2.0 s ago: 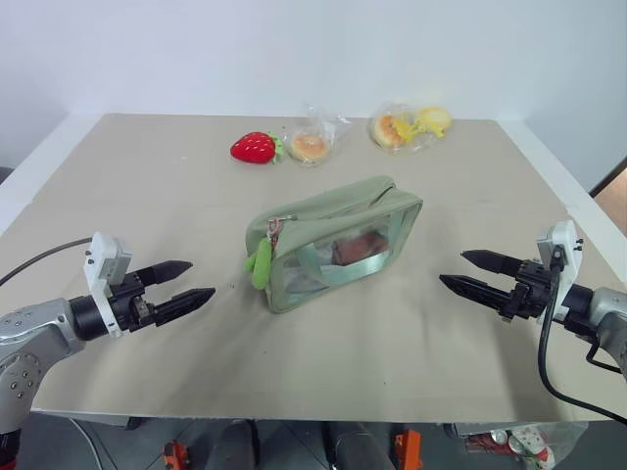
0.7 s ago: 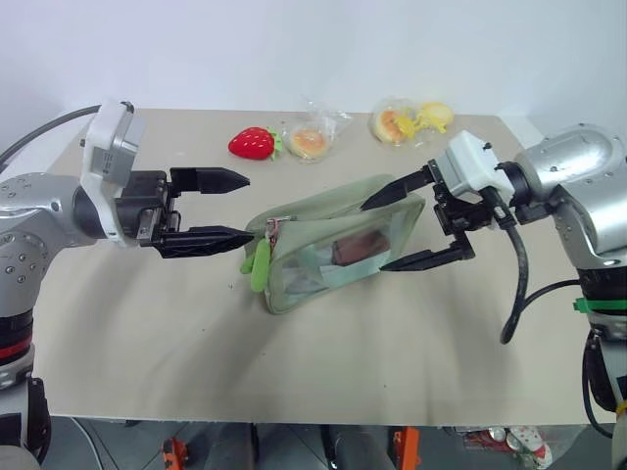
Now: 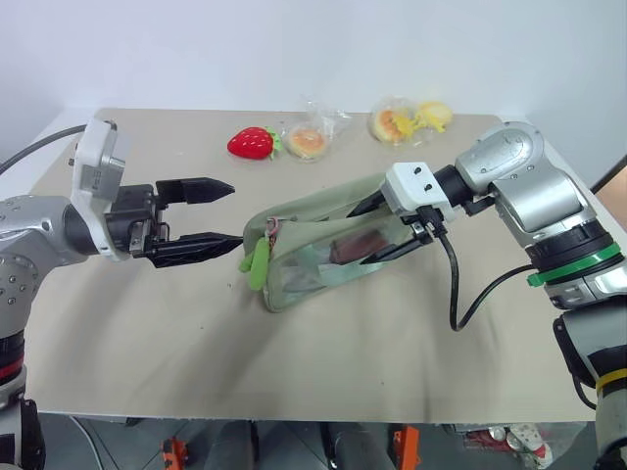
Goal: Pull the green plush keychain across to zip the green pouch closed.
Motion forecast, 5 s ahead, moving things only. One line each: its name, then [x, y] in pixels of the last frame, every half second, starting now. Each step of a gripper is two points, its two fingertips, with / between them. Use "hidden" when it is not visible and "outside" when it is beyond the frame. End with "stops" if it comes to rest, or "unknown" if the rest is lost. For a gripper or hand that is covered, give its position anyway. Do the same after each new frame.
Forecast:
green zip pouch with clear window: [333, 242] [336, 237] [347, 225] [357, 240] [363, 217] [346, 233] stops
green plush keychain: [258, 261] [264, 245] [256, 193] hidden hidden hidden hidden hidden hidden hidden hidden
left gripper: [235, 190]/[244, 239] [229, 187]/[241, 235] [235, 187]/[247, 234] [237, 186]/[249, 232] [237, 185]/[250, 230] [238, 184]/[252, 228] [236, 190]/[250, 233] [224, 215]/[240, 252] [221, 210]/[237, 244] [208, 188]/[231, 210] [209, 168]/[235, 180]
right gripper: [347, 216]/[360, 262] [364, 215]/[355, 233] [371, 190]/[354, 215] [381, 207]/[365, 233] [382, 179]/[365, 204] [360, 196]/[349, 219] [363, 170]/[377, 223] [427, 190]/[430, 239] [437, 204]/[428, 240] [430, 222]/[426, 227] [429, 225]/[425, 231]

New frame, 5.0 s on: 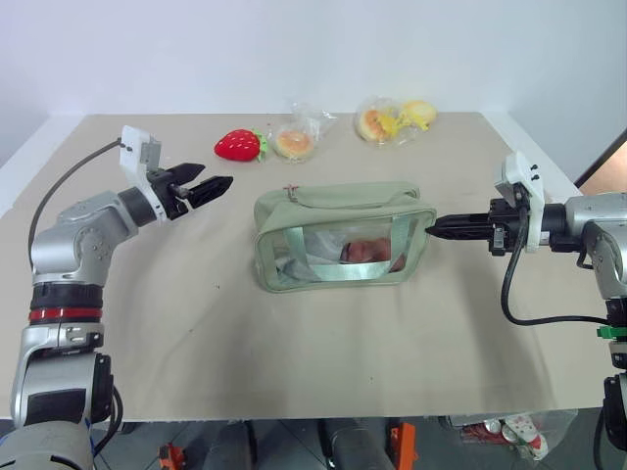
green zip pouch with clear window: [343, 236] [341, 238] [342, 243] [340, 241] [338, 239] [335, 231] [332, 232] [330, 233] stops
green plush keychain: hidden hidden [291, 219] [290, 212] [284, 198] [315, 118] [330, 200] [329, 205] [323, 207] stops
left gripper: [206, 166]/[233, 178] [248, 190]/[262, 208] [268, 212]/[274, 235] [275, 219]/[276, 226] [267, 206]/[269, 211] [287, 127]/[290, 134] [307, 176]/[306, 197] [269, 95]/[284, 150] [221, 128]/[238, 168] [232, 215]/[242, 247] [245, 233]/[256, 256]
right gripper: [429, 225]/[425, 231] [426, 226]/[422, 231] [425, 227]/[421, 233] [425, 227]/[421, 233] [424, 227]/[420, 233] [420, 228]/[416, 233] [417, 227]/[413, 232] [415, 226]/[410, 231] [409, 226]/[405, 231] [408, 226]/[404, 231] [403, 218]/[399, 229]

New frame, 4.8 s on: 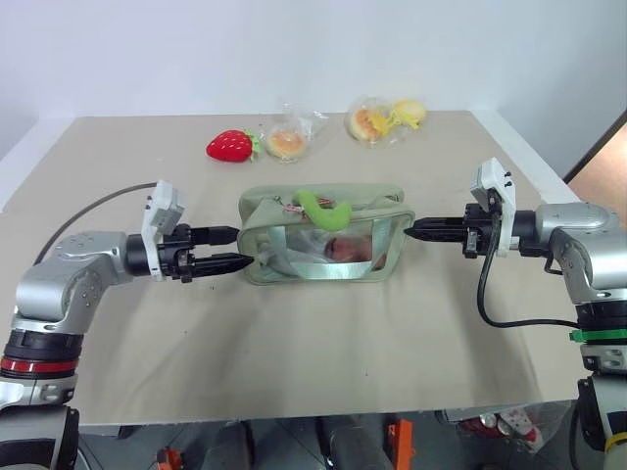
green zip pouch with clear window: [324, 233] [325, 234] [326, 235] [327, 236] [328, 236] [329, 236] [331, 237] [332, 237] [336, 236] stops
green plush keychain: [322, 211] [323, 214] [323, 218] [323, 220] [323, 219] [324, 217] [326, 211] [328, 202] [349, 181] [370, 160] [400, 192]
left gripper: [243, 233]/[255, 258] [248, 233]/[257, 251] [253, 233]/[259, 244] [259, 233]/[262, 238] [259, 232]/[263, 237] [260, 230]/[264, 235] [261, 231]/[265, 236] [263, 232]/[266, 236] [265, 233]/[268, 237] stops
right gripper: [408, 226]/[404, 232] [397, 205]/[392, 224] [387, 184]/[381, 217] [352, 170]/[344, 215] [323, 182]/[319, 231] [317, 206]/[308, 252] [318, 208]/[309, 234] [319, 207]/[312, 216] [338, 188]/[333, 198] [358, 170]/[354, 179] [387, 205]/[383, 213]

